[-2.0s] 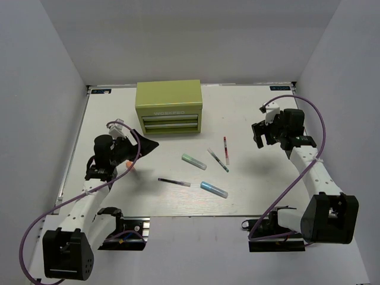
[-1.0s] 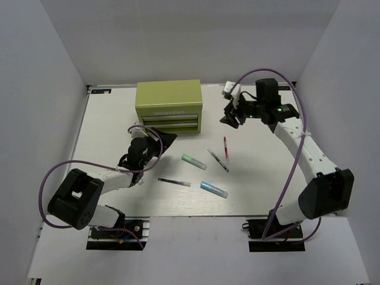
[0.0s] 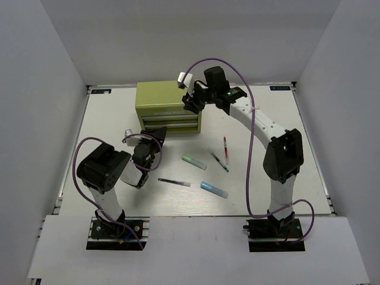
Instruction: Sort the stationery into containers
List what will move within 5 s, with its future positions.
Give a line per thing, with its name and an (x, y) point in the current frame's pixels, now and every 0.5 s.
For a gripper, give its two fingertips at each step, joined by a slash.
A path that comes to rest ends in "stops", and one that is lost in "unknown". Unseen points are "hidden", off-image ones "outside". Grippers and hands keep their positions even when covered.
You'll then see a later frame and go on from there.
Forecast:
robot's left gripper: (162, 134)/(165, 127) (163, 128)/(166, 121) (165, 127)/(168, 120) (166, 126)/(169, 120) (167, 120)/(170, 114) (167, 120)/(170, 115) (165, 126)/(168, 120) (165, 131)/(168, 126) (168, 125)/(171, 120) stops

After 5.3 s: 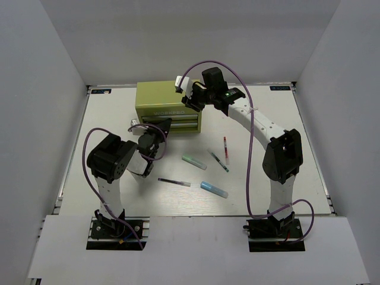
robot's left gripper: (168, 123)/(170, 119) (168, 121)/(170, 116) (169, 119)/(171, 115) (170, 115)/(171, 111) (170, 113)/(171, 111) (170, 112)/(170, 111) (170, 112)/(170, 111) (171, 116)/(170, 115) (171, 120)/(171, 119) (170, 129)/(170, 128) (170, 136)/(170, 135)

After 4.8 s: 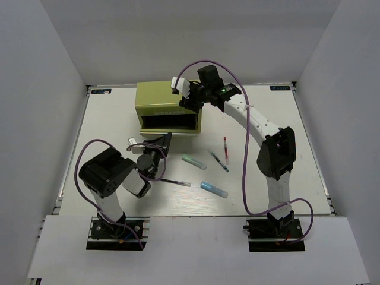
green highlighter: (194, 162) (194, 162) (194, 162) (194, 162) (194, 165) (194, 167) (193, 167) (185, 149) (177, 131) (177, 126) (177, 126)
orange highlighter: hidden hidden (134, 173) (134, 173) hidden hidden hidden hidden hidden (138, 175) (143, 145)
robot's left gripper: (170, 136)/(170, 134) (168, 148)/(171, 138) (172, 141)/(175, 134) (151, 159)/(159, 151) (142, 171)/(157, 163) (132, 178)/(148, 170) (131, 183)/(147, 175) (129, 183)/(145, 174) (129, 181)/(145, 173) (136, 175)/(141, 173) (144, 152)/(148, 150)
robot's right gripper: (186, 108)/(188, 95) (185, 109)/(189, 93) (196, 118)/(199, 102) (210, 156)/(210, 155) (198, 174)/(201, 162) (195, 169)/(198, 161) (198, 170)/(199, 165) (183, 129)/(183, 123) (180, 127)/(180, 116) (188, 129)/(190, 118) (208, 156)/(209, 153)

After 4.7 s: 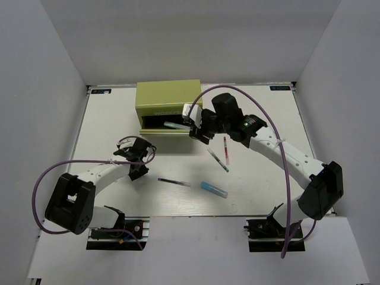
orange highlighter: (138, 174) (146, 131) (152, 116) (157, 110) hidden hidden hidden hidden hidden hidden hidden
robot's left gripper: (136, 176)/(141, 174) (148, 137)/(152, 135) (158, 118)/(160, 114) (165, 116)/(167, 112) (167, 117)/(172, 107) (163, 123)/(171, 112) (145, 162)/(157, 152) (143, 168)/(156, 158) (143, 171)/(155, 160) stops
robot's right gripper: (191, 137)/(194, 122) (211, 159)/(212, 158) (212, 159)/(212, 156) (212, 160)/(213, 156) (212, 162)/(214, 155) (210, 180)/(210, 169) (209, 194)/(209, 181) (206, 185)/(207, 180) (190, 148)/(191, 142) (165, 127)/(165, 121) (165, 126)/(165, 116)

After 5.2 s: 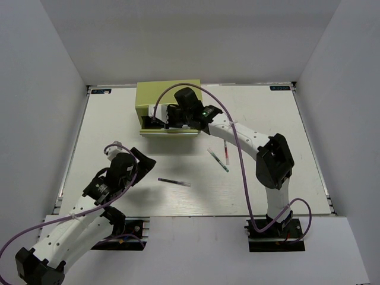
robot's left gripper: (142, 172)/(154, 161) (142, 172)/(154, 161) (143, 172)/(154, 161) (144, 173)/(155, 162) (146, 171)/(156, 160) (151, 165)/(159, 152) (158, 149)/(163, 138) (161, 137)/(164, 129) (162, 129)/(164, 122) (163, 126)/(164, 121) (164, 124)/(165, 120)
robot's right gripper: (163, 121)/(163, 120) (165, 138)/(165, 138) (167, 133)/(167, 133) (172, 122)/(172, 122) (173, 123)/(173, 123) (178, 118)/(183, 105) (179, 114)/(185, 98) (177, 105)/(182, 91) (176, 106)/(181, 93) stops

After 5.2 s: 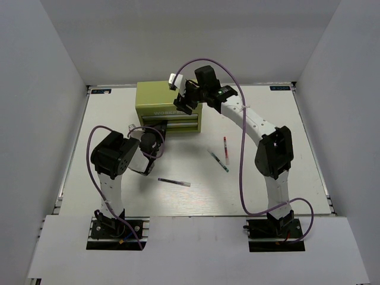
robot's left gripper: (165, 123)/(165, 120) (164, 126)/(164, 124) (163, 137)/(164, 134) (161, 144)/(163, 134) (159, 145)/(167, 134) (154, 156)/(165, 145) (151, 174)/(161, 162) (151, 177)/(161, 164) stops
robot's right gripper: (177, 109)/(181, 95) (176, 108)/(181, 93) (177, 108)/(181, 93) (176, 108)/(181, 93) (185, 115)/(191, 98) (198, 124)/(204, 109) (220, 139)/(224, 135) (222, 146)/(228, 142) (224, 147)/(230, 144) (225, 146)/(227, 144) (211, 127)/(211, 126)

